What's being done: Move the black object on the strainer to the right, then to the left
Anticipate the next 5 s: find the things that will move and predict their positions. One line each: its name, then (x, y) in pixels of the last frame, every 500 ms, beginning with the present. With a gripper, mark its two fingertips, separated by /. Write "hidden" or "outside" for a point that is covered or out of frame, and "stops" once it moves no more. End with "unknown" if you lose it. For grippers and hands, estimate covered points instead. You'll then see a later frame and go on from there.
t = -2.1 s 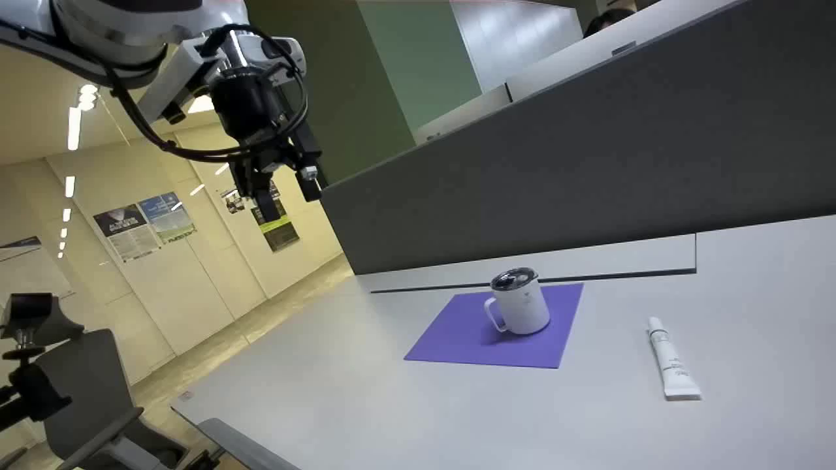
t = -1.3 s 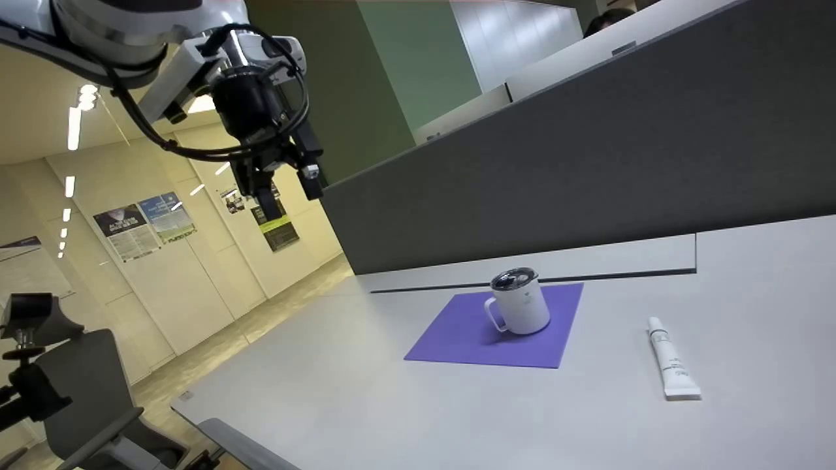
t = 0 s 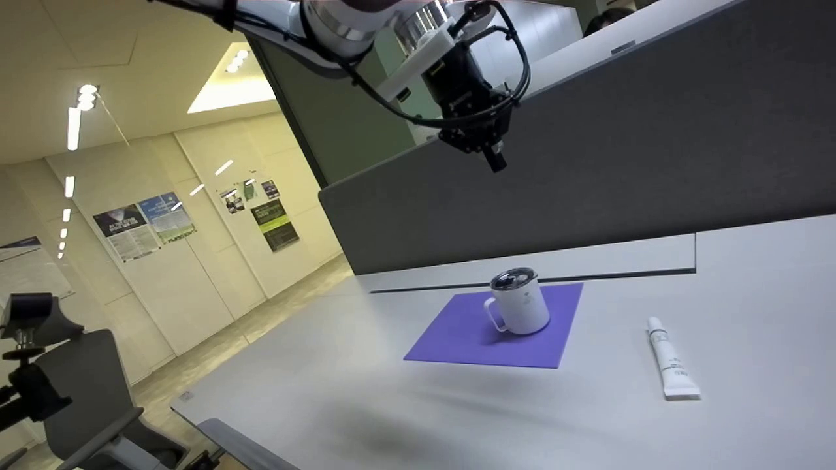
gripper: (502, 168)/(502, 168) (503, 167)/(503, 167) (505, 176)/(504, 176) (501, 228)/(500, 228) (506, 258)/(506, 258) (505, 271)/(505, 271) (504, 275)/(504, 275) (505, 280)/(505, 280) (506, 280)/(506, 280) (509, 279)/(509, 279) (513, 278)/(513, 278)

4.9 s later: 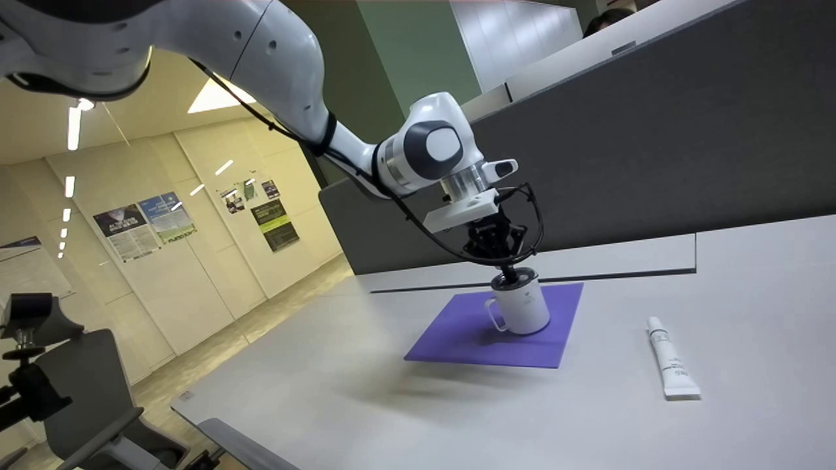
gripper: (514, 278)/(513, 278) (512, 252)/(512, 252) (485, 158)/(484, 159) (479, 132)/(479, 132) (491, 172)/(490, 173) (504, 236)/(503, 236) (513, 266)/(512, 267) (517, 277)/(517, 277) (518, 280)/(517, 280) (513, 281)/(512, 281) (505, 284)/(504, 284)

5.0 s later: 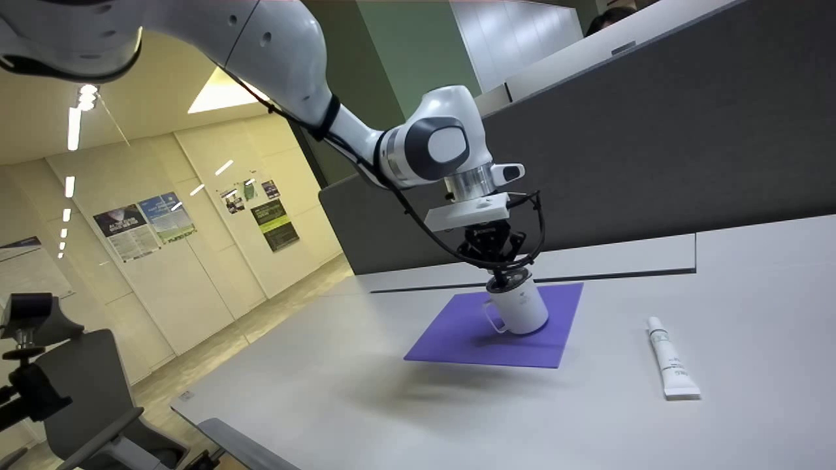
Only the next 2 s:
gripper: (505, 284)/(504, 284) (508, 275)/(507, 275) (506, 220)/(505, 220) (497, 189)/(495, 190) (503, 181)/(479, 193)

